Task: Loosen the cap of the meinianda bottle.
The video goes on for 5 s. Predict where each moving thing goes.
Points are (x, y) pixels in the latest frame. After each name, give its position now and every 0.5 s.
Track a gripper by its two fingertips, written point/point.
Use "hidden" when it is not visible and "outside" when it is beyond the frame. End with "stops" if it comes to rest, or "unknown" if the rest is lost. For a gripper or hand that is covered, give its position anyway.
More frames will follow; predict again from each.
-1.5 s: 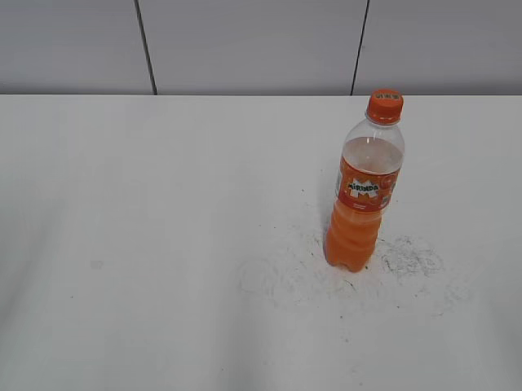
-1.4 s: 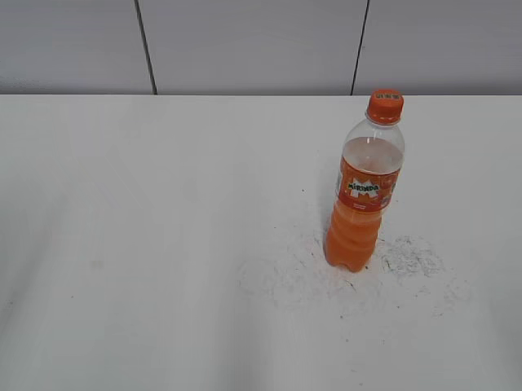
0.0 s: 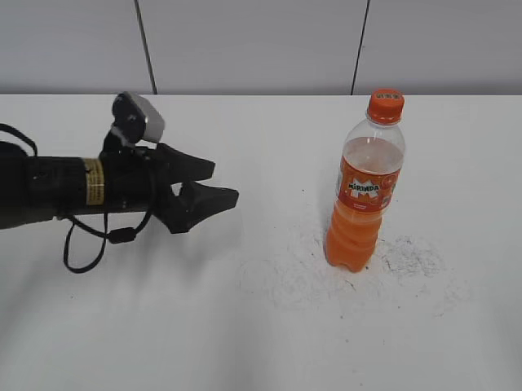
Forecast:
robot's left gripper: (220, 169)/(239, 196) (271, 176)/(280, 206) (317, 202)/(326, 239) (337, 206)/(347, 245) (353, 201)/(363, 241) (369, 210)/(380, 250) (372, 207)/(385, 246) (373, 211)/(384, 242) (374, 213)/(384, 244) (375, 217)/(383, 250) (375, 217)/(383, 250)

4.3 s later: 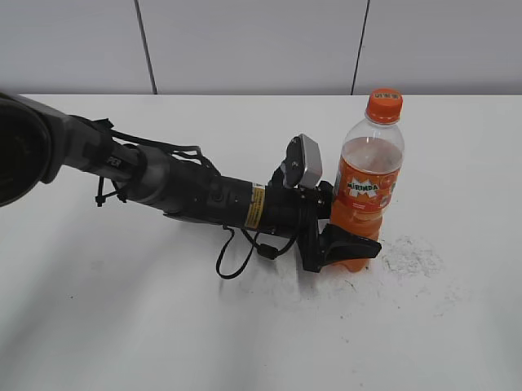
robot's right gripper: outside outside (454, 87)/(495, 95) (393, 68)/(438, 68) (360, 93)/(403, 96) (367, 109)/(389, 109) (372, 115)/(380, 102) (364, 116)/(386, 102) (365, 109)/(386, 108) (370, 115)/(375, 101) (353, 112)/(383, 102)

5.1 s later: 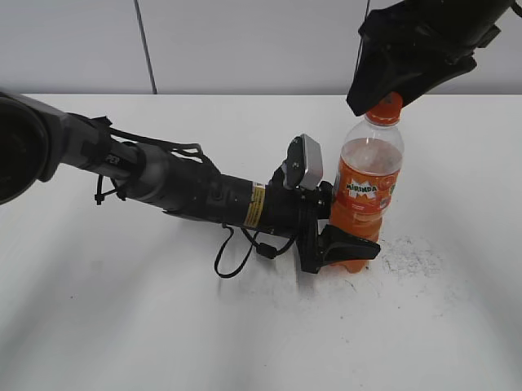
robot's right gripper: (354, 109)/(385, 105) (366, 112)/(376, 102) (361, 115)/(379, 99) (369, 109)/(389, 107) (376, 116)/(381, 100) (369, 108)/(397, 106) (377, 115)/(381, 100) (365, 114)/(399, 101) (370, 109)/(389, 105) (376, 116)/(382, 98) (366, 104)/(392, 103)

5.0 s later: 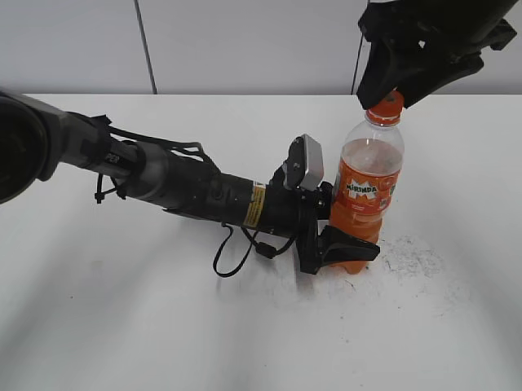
robot's right gripper: (365, 104)/(395, 103) (370, 110)/(382, 99) (357, 107)/(384, 87) (366, 106)/(386, 104) (372, 113)/(376, 98) (356, 105)/(397, 102) (367, 106)/(386, 103) (371, 113)/(376, 98) (375, 112)/(378, 96) (378, 113)/(378, 96) (384, 114)/(380, 95)

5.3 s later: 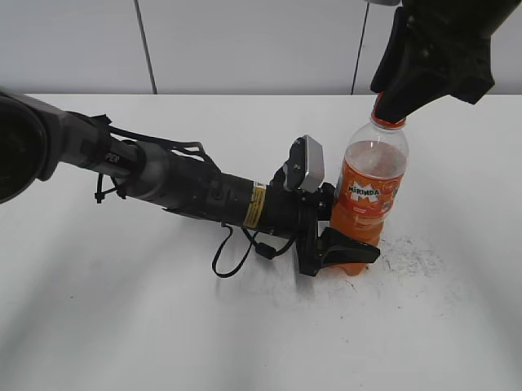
orange bottle cap: (390, 108) (386, 107) (384, 107) (384, 107) (387, 106) (389, 102) (400, 91) (453, 115) (482, 200) (458, 245) (448, 253)
robot's right gripper: (385, 114)/(380, 95) (379, 115)/(380, 87) (358, 96)/(397, 99) (360, 106)/(398, 108) (368, 109)/(386, 104) (373, 114)/(373, 96) (378, 107)/(376, 88) (451, 82)/(464, 73) (452, 215)/(470, 210) (431, 250)/(450, 250) (424, 253)/(446, 253)

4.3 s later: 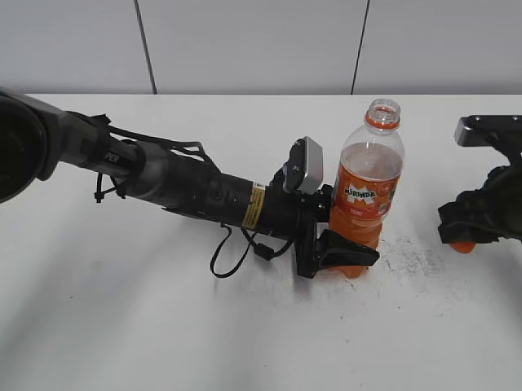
orange bottle cap: (462, 242) (452, 250) (442, 258) (438, 261) stops
robot's left gripper: (376, 226)/(380, 259) (376, 226)/(380, 259) (374, 225)/(379, 263) (343, 230)/(346, 271) (295, 204)/(299, 243) (193, 136)/(222, 166) (104, 153)/(155, 169) (11, 105)/(70, 123) outside outside outside
robot's right gripper: (442, 237)/(461, 235) (426, 253)/(445, 253) (415, 251)/(451, 253) (415, 228)/(454, 230) (417, 219)/(457, 221) (424, 206)/(463, 206) (446, 215)/(486, 211) (488, 245)/outside outside outside outside

